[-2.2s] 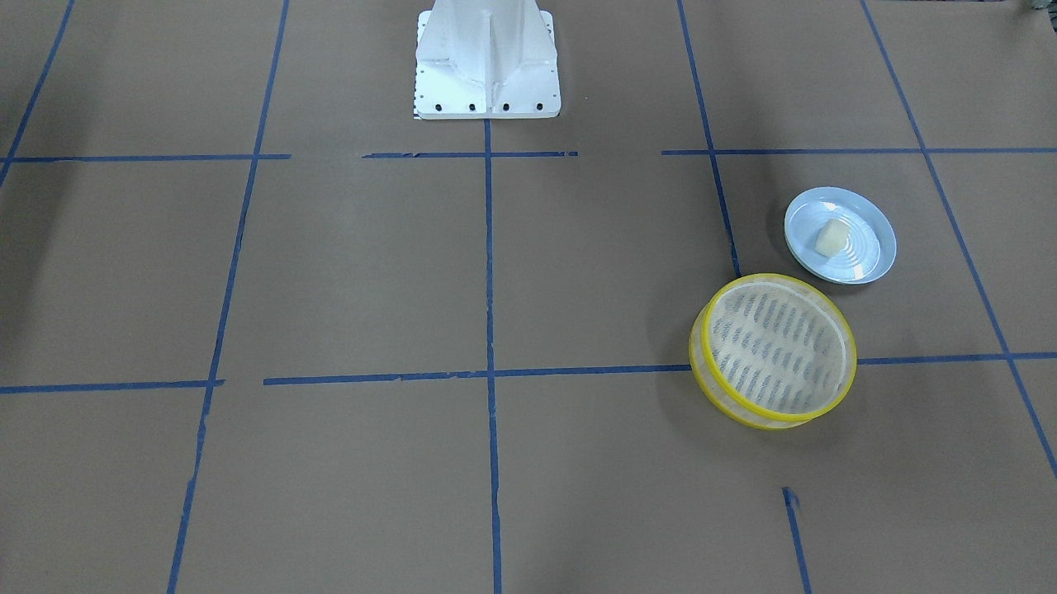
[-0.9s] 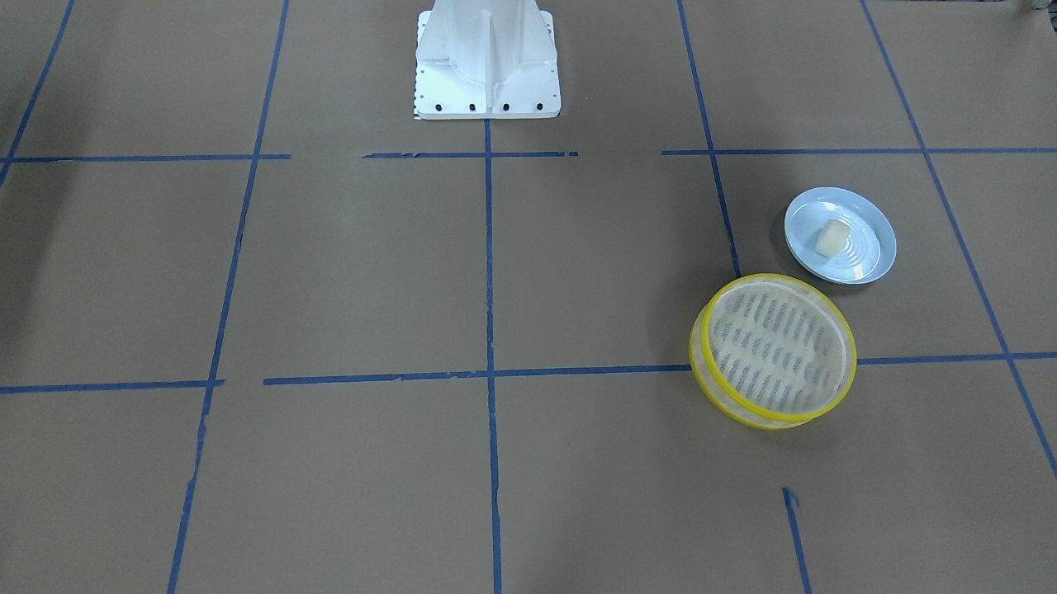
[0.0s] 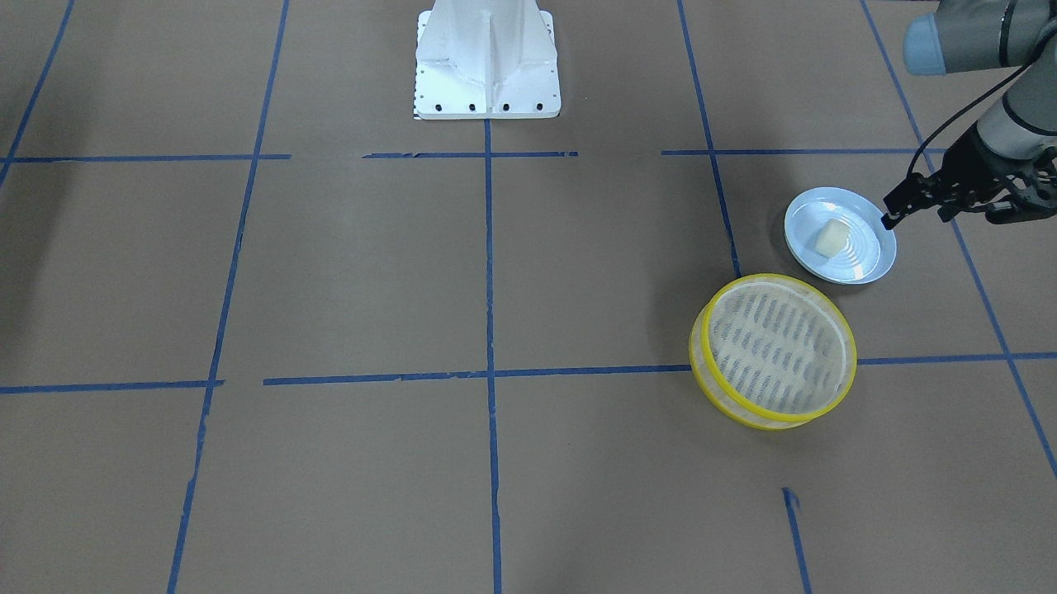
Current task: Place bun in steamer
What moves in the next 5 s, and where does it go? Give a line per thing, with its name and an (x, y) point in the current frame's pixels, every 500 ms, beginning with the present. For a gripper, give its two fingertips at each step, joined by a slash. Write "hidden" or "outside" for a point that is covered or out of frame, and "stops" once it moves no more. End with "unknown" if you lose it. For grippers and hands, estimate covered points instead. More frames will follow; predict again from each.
white bun: (832, 238) (832, 238) (832, 238) (832, 238) (832, 238) (834, 239) (836, 240) (845, 241) (884, 243) (899, 252) (883, 271)
robot's left gripper: (936, 218)/(883, 224) (876, 219)/(826, 226) (860, 230)/(811, 238) (859, 231)/(810, 238) (857, 232)/(810, 238) (853, 234)/(813, 239) (835, 238)/(825, 239) (834, 237)/(830, 238) (856, 236)/(852, 237) (917, 248)/(911, 249) (884, 266)/(878, 267)

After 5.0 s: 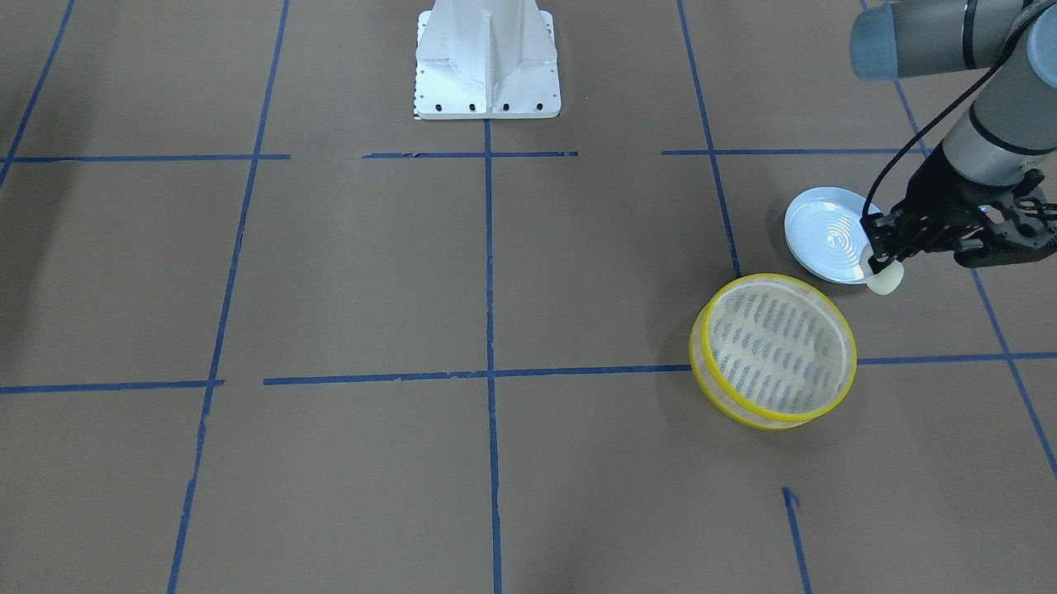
white bun: (882, 272) (813, 309) (777, 334) (773, 344) stops
robot's left gripper: (881, 268)/(875, 268) (793, 302)/(787, 303) (775, 329)/(769, 330) (784, 341)/(768, 343) (802, 336)/(754, 343) (826, 323)/(768, 330) (977, 282)/(912, 279) outside/(1035, 228) outside outside outside

